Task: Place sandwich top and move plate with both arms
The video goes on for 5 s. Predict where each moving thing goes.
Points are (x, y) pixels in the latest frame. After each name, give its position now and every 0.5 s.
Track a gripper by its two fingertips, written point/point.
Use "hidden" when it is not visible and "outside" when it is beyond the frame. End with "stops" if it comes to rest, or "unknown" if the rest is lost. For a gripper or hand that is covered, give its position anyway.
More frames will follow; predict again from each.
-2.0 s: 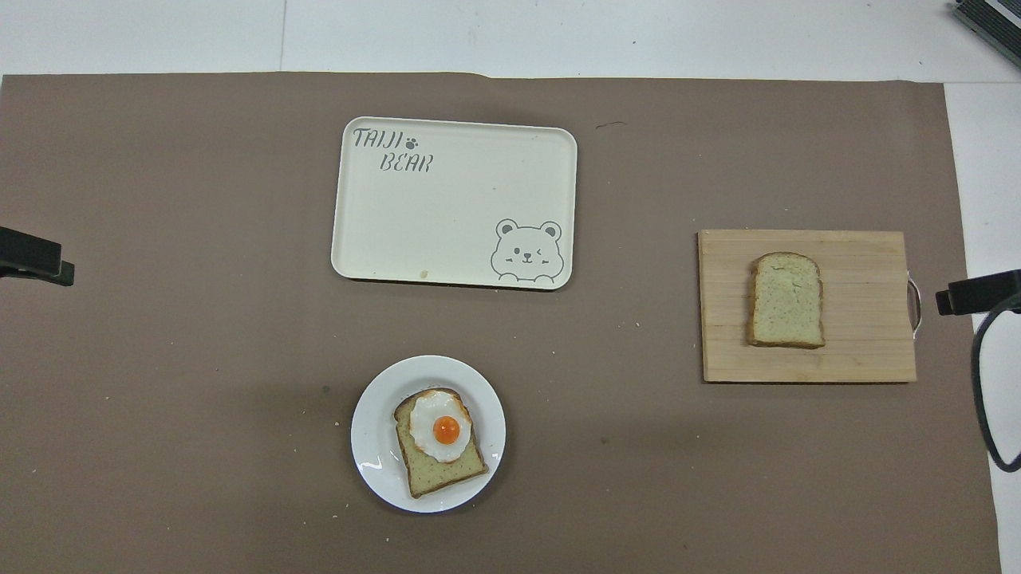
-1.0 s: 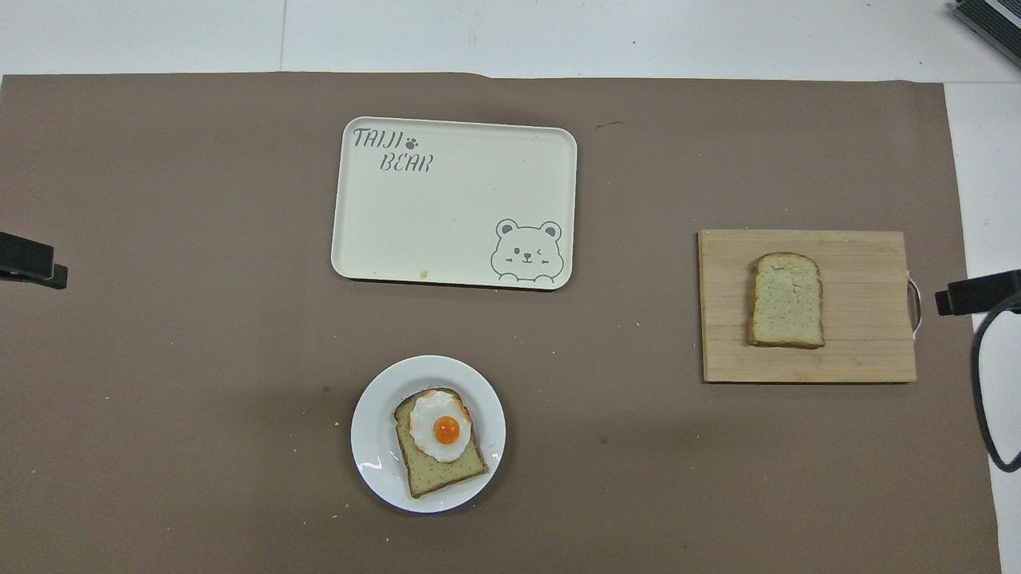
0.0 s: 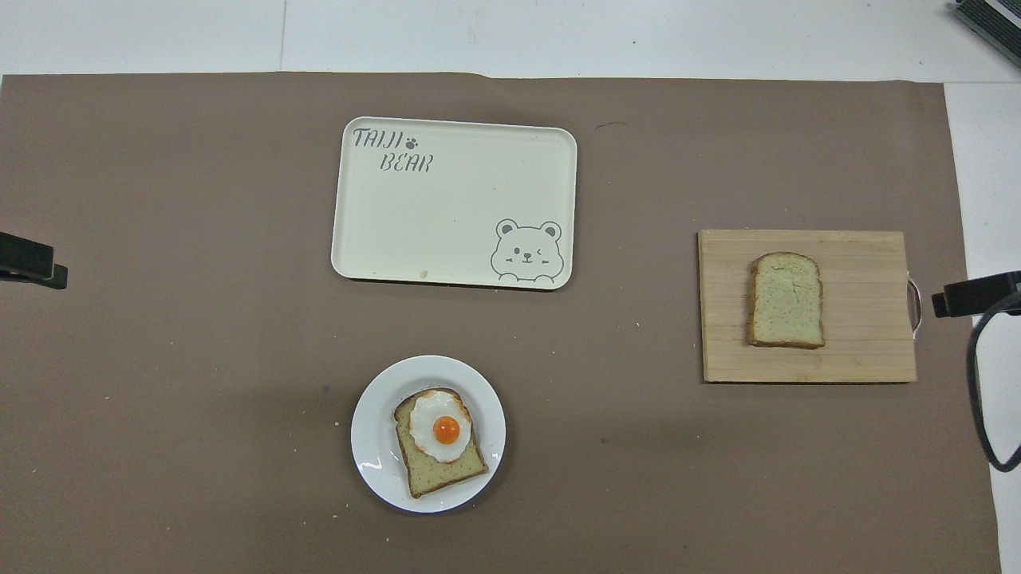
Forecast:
robot's right gripper: outside/(943, 305) outside/(942, 305) outside/(931, 303) (991, 296)/(905, 304) (966, 295)/(887, 301) (916, 289)/(847, 291) (880, 292)/(821, 291) (852, 302)/(798, 299) (844, 310)/(794, 308) (814, 310)/(800, 309) (811, 309)/(804, 309)

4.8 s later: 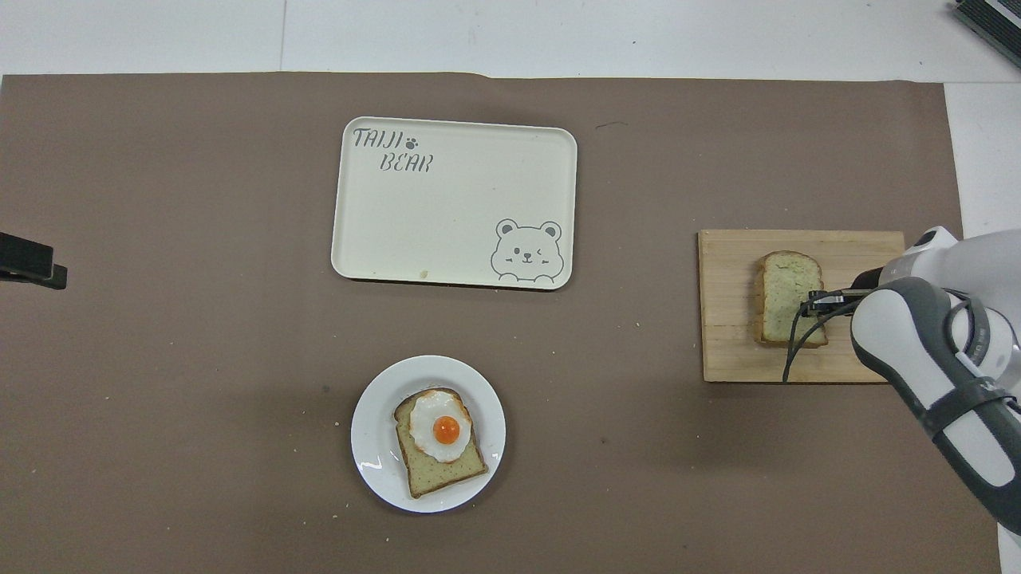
plain bread slice: (791, 298) (791, 297) (793, 293) (796, 285) (758, 282) (690, 288) (621, 308) (552, 340) (485, 378) (442, 407) (434, 416)
robot's right gripper: (812, 309)/(804, 309) (810, 309)/(806, 309) (814, 303)/(809, 303) (826, 292)/(822, 293) (790, 277)/(785, 278) (722, 285)/(717, 286) (648, 308)/(643, 308) (578, 341)/(572, 342) (515, 374)/(509, 375) (462, 414)/(457, 414) (461, 422)/(456, 422)

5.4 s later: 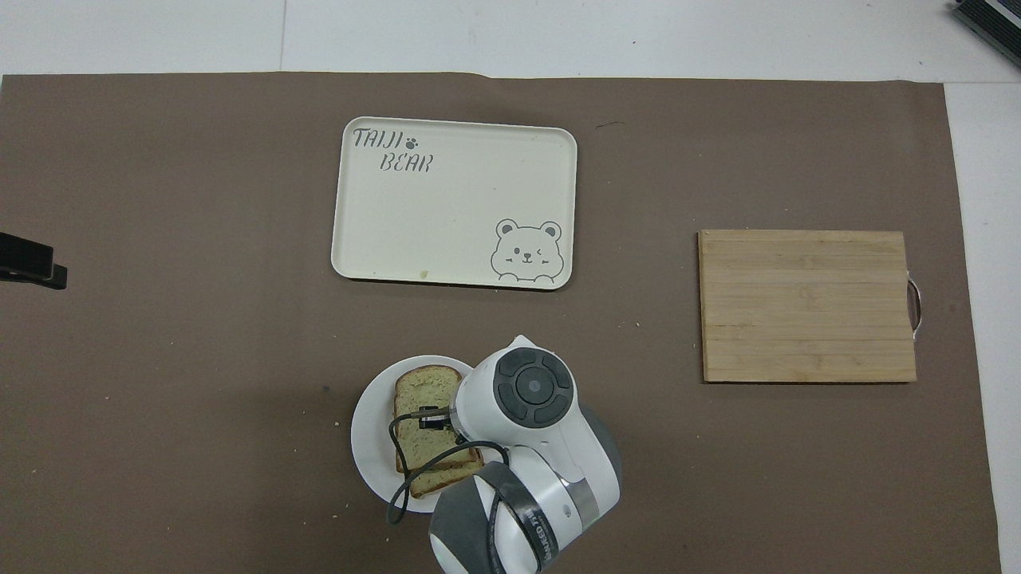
robot's left gripper: (46, 279)/outside (46, 279)/outside (61, 279)/outside (92, 304)/(0, 310) (177, 309)/(108, 320) (245, 313)/(190, 326) (302, 366)/(259, 368) (336, 421)/(303, 417) (371, 436)/(346, 431) (385, 444)/(382, 444) (377, 432)/(376, 432)
robot's right gripper: (467, 421)/(452, 422) (504, 389)/(446, 387) (558, 342)/(499, 334) (642, 319)/(580, 310) (695, 302)/(631, 292) (797, 286)/(727, 273) (877, 284)/(801, 272) (961, 300)/(877, 294) outside/(941, 287) outside/(943, 293) outside/(953, 301)

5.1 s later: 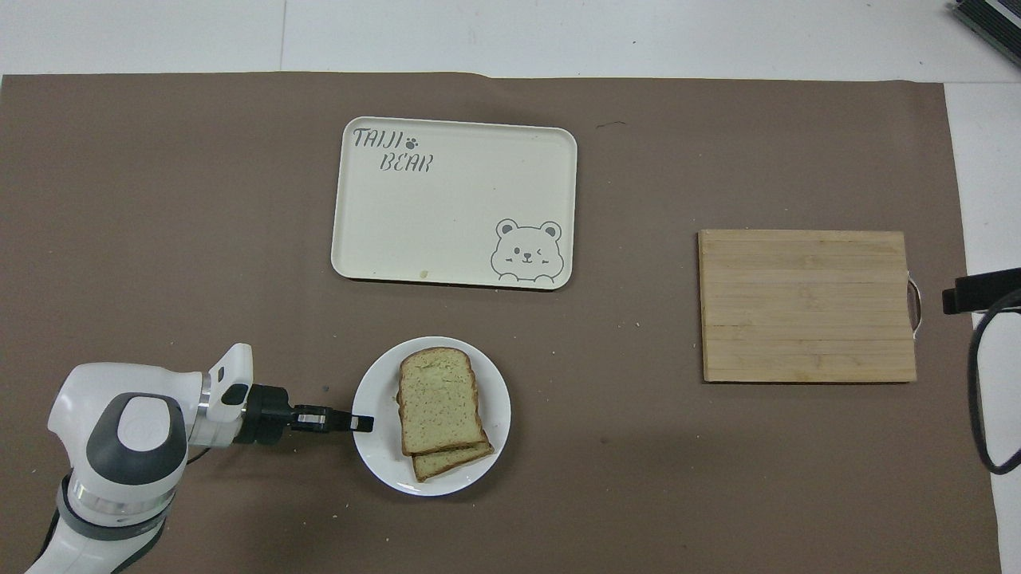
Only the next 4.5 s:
plain bread slice: (440, 402) (430, 343) (431, 273) (441, 217) (456, 192) stops
round white plate: (431, 416) (422, 358) (423, 290) (433, 235) (450, 208) stops
bread slice with egg topping: (444, 426) (434, 369) (436, 299) (447, 244) (462, 216) stops
robot's left gripper: (371, 425)/(370, 425) (355, 376)/(354, 376) (355, 300)/(354, 301) (366, 250)/(365, 251) (390, 222)/(388, 223) (389, 207)/(373, 218) (351, 175)/(319, 199) (284, 175)/(240, 197) (176, 206)/(103, 215) (97, 242)/(4, 247)

